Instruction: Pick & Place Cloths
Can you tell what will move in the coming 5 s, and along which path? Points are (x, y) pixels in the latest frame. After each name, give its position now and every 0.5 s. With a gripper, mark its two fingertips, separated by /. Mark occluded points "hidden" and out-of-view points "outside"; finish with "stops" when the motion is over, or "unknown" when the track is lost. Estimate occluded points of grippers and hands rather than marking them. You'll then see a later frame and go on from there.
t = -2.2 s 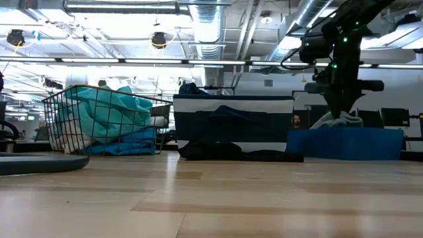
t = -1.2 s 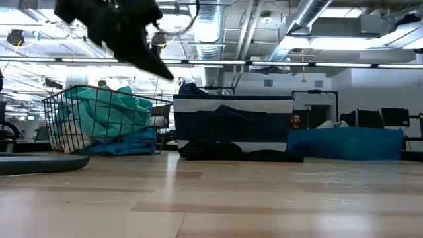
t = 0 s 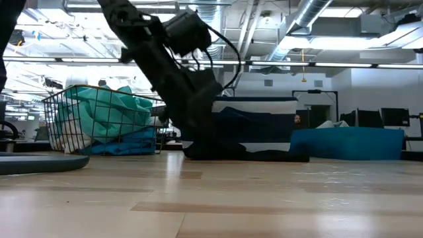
black cloth: (240, 153) (234, 112) (229, 80) hidden hidden hidden hidden hidden hidden hidden (317, 30)
robot's left gripper: (204, 139)/(214, 139) (199, 162)/(200, 162) (200, 18)/(200, 18) outside outside outside outside outside outside outside outside

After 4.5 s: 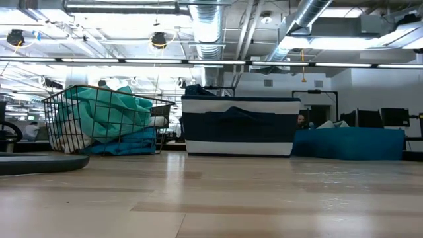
black cloth: hidden (317, 30) (325, 74) (334, 116) (337, 118) stops
robot's right gripper: outside outside (330, 63)/(330, 63) (334, 116)/(334, 115) (317, 61)/(329, 60) outside outside outside outside outside outside

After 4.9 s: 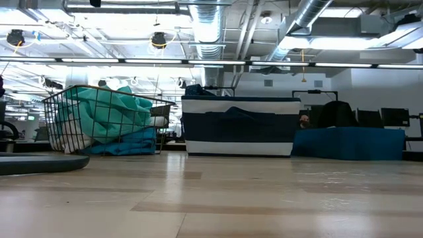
robot's left gripper: outside outside (104, 15)/(104, 15) (112, 40)/(112, 40) (116, 54)/(116, 54) stops
robot's right gripper: outside outside outside outside (344, 14)/(344, 14) (335, 46)/(335, 46) (329, 62)/(329, 63) stops

